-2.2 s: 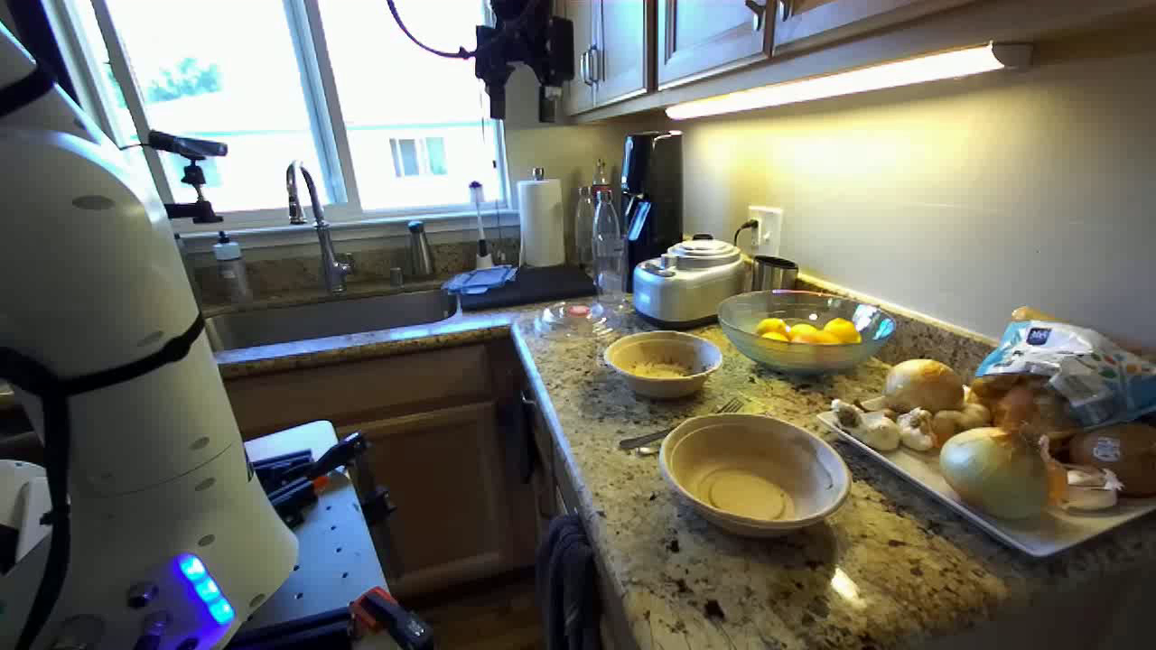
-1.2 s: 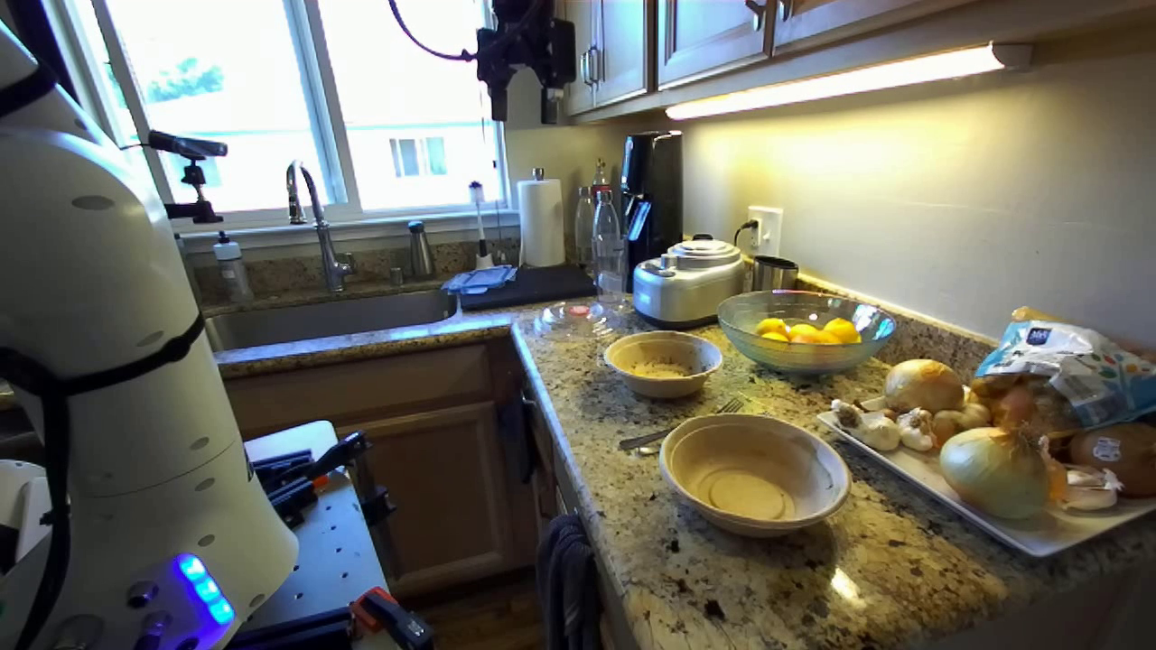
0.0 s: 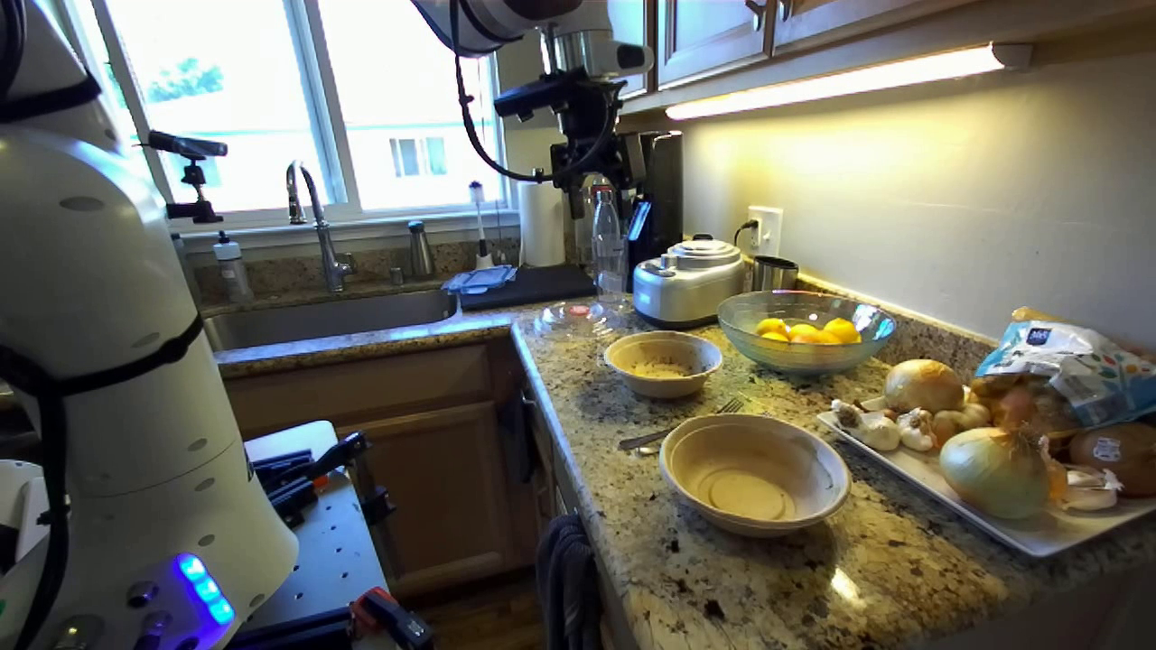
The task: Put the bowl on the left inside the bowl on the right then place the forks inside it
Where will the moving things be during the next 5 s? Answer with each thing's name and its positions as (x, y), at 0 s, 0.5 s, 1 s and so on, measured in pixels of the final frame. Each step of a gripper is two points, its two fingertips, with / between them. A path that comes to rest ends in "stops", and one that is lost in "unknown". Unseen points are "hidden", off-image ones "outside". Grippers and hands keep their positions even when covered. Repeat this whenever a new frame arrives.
gripper: (626, 217)/(582, 217) (626, 217)/(582, 217) (651, 233)/(604, 235) (689, 292)/(638, 292) (687, 339)/(639, 338) (684, 340)/(637, 339) (661, 369)/(627, 349) (677, 367)/(646, 344) (673, 360)/(643, 340) (670, 368)/(643, 345) (669, 394)/(648, 366)

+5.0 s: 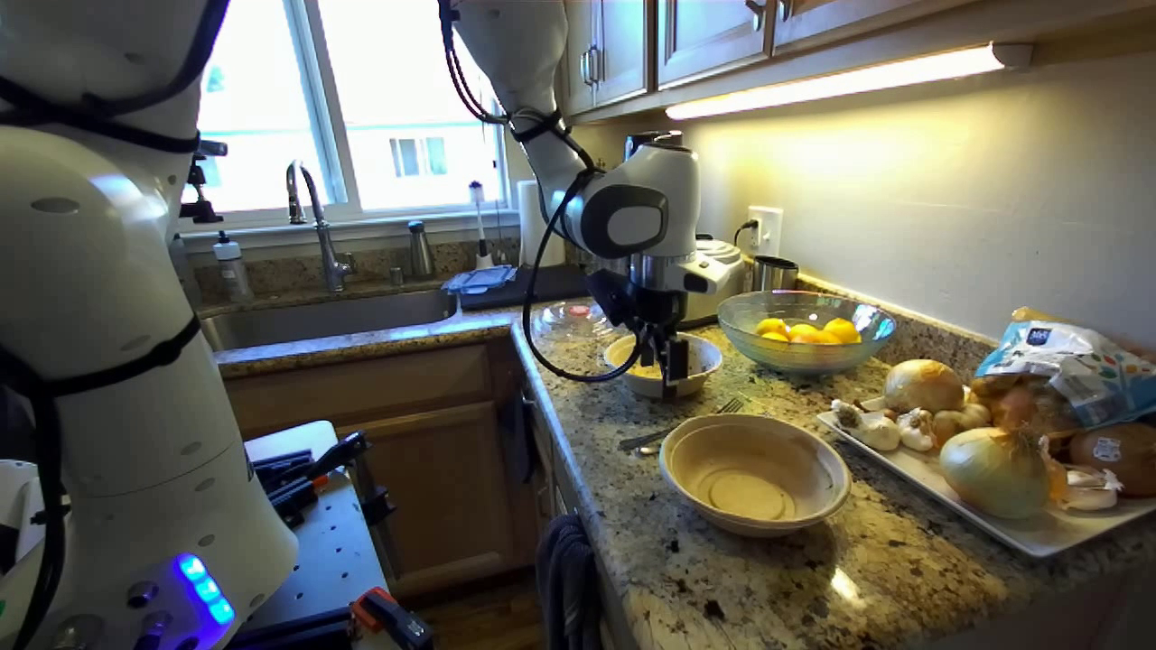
beige bowl with food scraps: (663, 363) (658, 358) (653, 353) (648, 347) (648, 342) (654, 343) (660, 344) (700, 360) (748, 377) (756, 375) (753, 389)
gripper: (669, 394)/(648, 366) (660, 401)/(648, 378) (658, 388)/(654, 380) (656, 369)/(655, 366) (653, 371)/(652, 368) (660, 377)/(659, 374) (660, 378)/(659, 375) (709, 383)/(708, 380) (740, 421)/(739, 417) (746, 412)/(746, 408) (735, 437)/(736, 432)

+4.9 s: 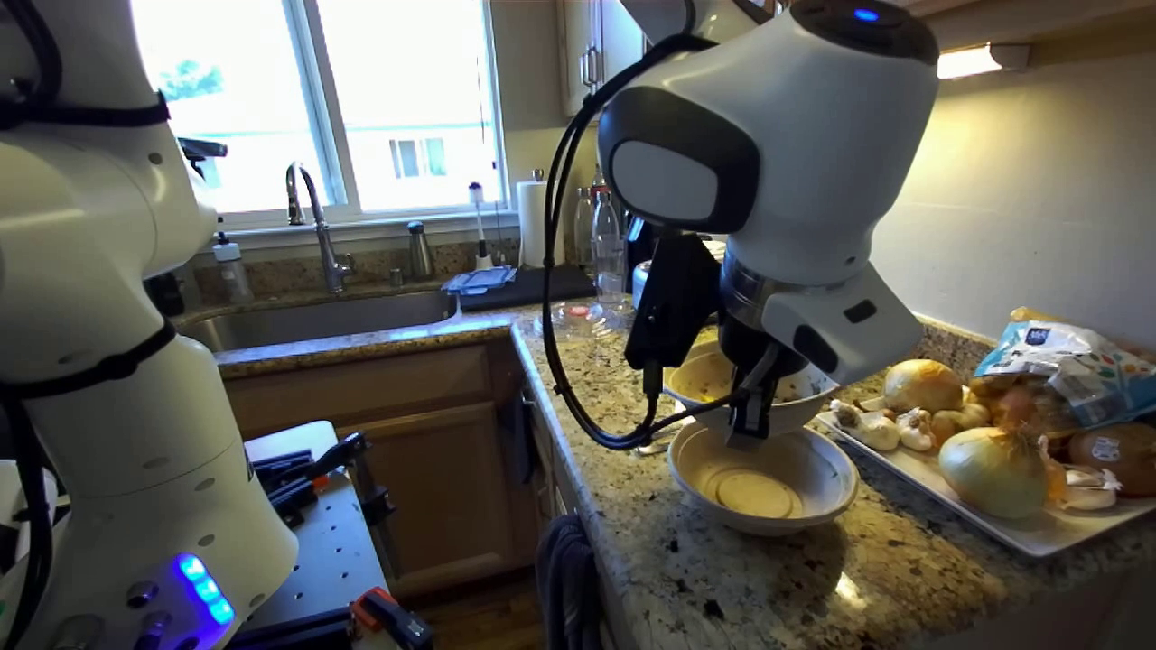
beige bowl with food scraps: (753, 386) (753, 407) (753, 428) (754, 448) (760, 458) (765, 467) stops
gripper: (738, 432)/(738, 427) (728, 461)/(729, 456) (737, 488)/(738, 483) (727, 497)/(729, 490) (768, 505)/(774, 461) (796, 468)/(785, 399) (762, 382)/(733, 337) (709, 348)/(679, 313) (675, 372)/(643, 341) (654, 392)/(621, 367) (659, 391)/(626, 367)

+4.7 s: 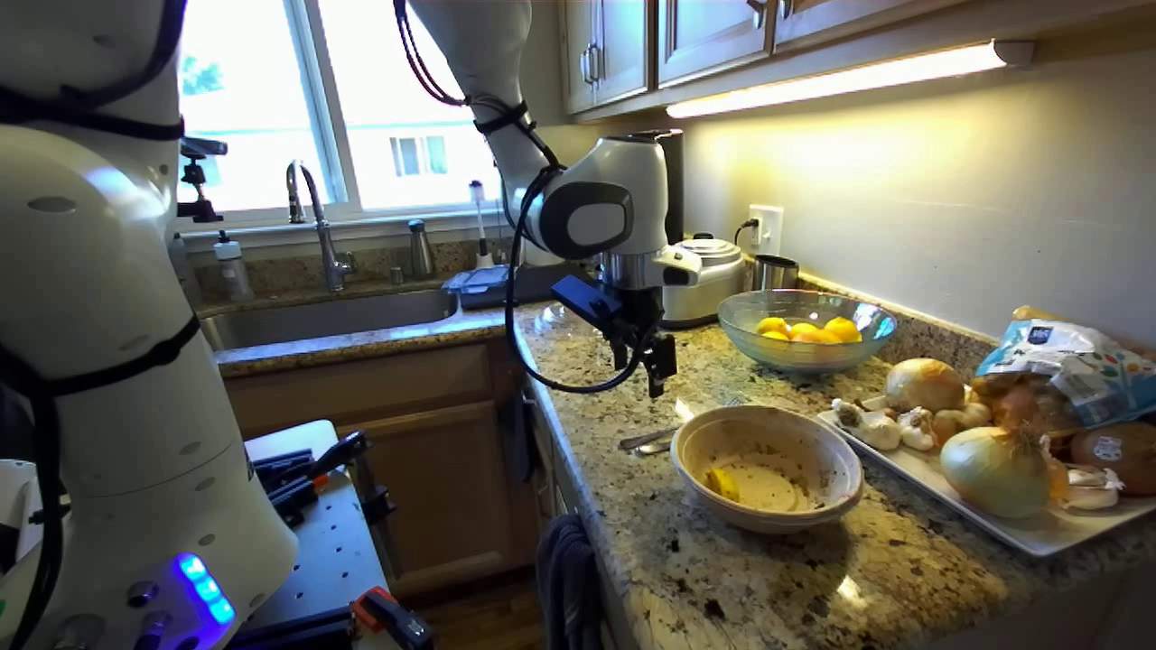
silver fork: (683, 424) (683, 424) (683, 424) (683, 424) (682, 424) (678, 422) (675, 420) (675, 404) (676, 379) (683, 363) (698, 372)
gripper: (656, 394)/(623, 369) (659, 393)/(625, 368) (671, 409)/(638, 384) (681, 423)/(647, 397) (684, 429)/(652, 403) (679, 429)/(659, 412) (677, 425)/(673, 422) (663, 415)/(660, 413) (665, 387)/(662, 385) (686, 364)/(683, 362) (703, 372)/(700, 369)

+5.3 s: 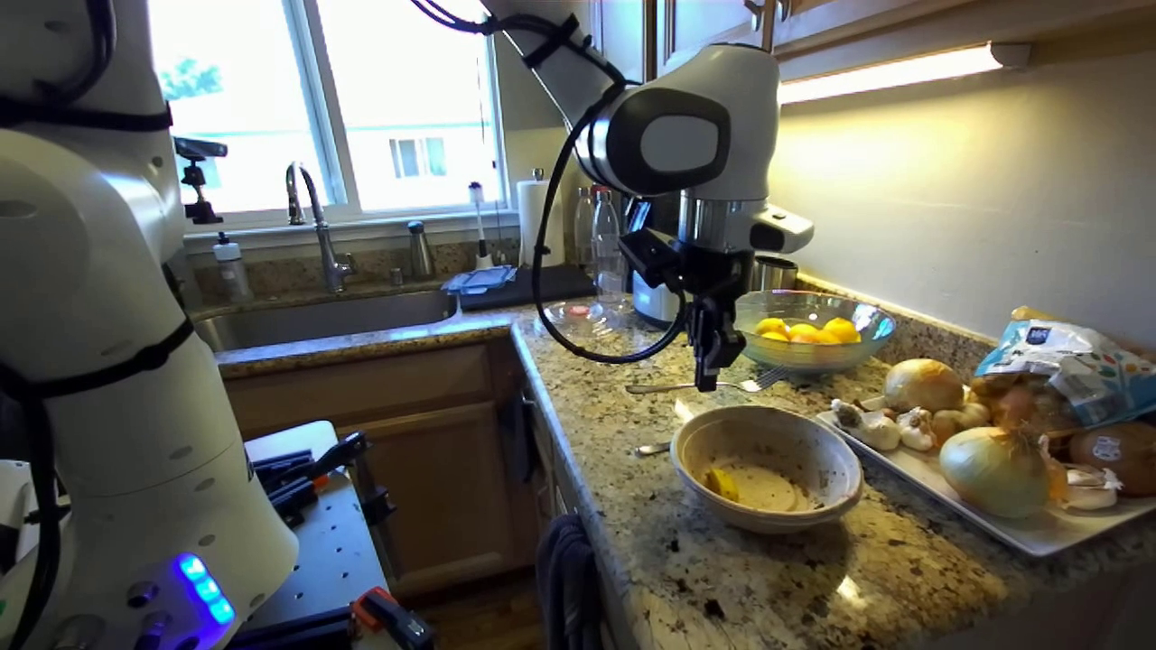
silver fork: (704, 386) (728, 429) (738, 452) (740, 444) (740, 455) (739, 465) (739, 469) (739, 469) (739, 469) (739, 470) (748, 475)
gripper: (708, 389)/(706, 386) (724, 435)/(722, 432) (738, 458)/(736, 455) (733, 439)/(725, 429) (721, 411)/(700, 391) (704, 403)/(680, 381) (678, 370)/(653, 351) (679, 389)/(650, 371) (685, 418)/(655, 400) (703, 428)/(670, 413) (713, 432)/(678, 418)

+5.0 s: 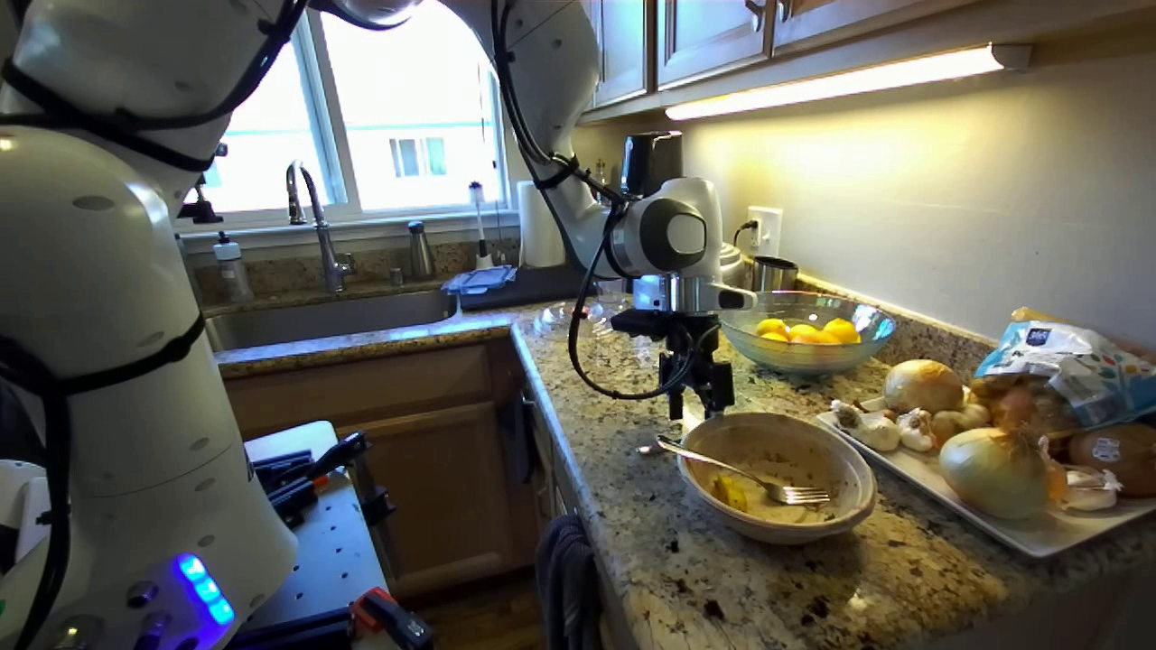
silver fork: (701, 437) (701, 437) (701, 437) (701, 437) (701, 437) (697, 432) (689, 420) (683, 413) stops
gripper: (713, 432)/(678, 418) (710, 429)/(676, 415) (709, 430)/(675, 416) (706, 434)/(678, 414) (703, 437)/(680, 412) (703, 435)/(681, 406) (691, 423)/(668, 394) (684, 416)/(661, 387) (692, 420)/(679, 403) (692, 412)/(690, 410) (687, 407)/(685, 404)

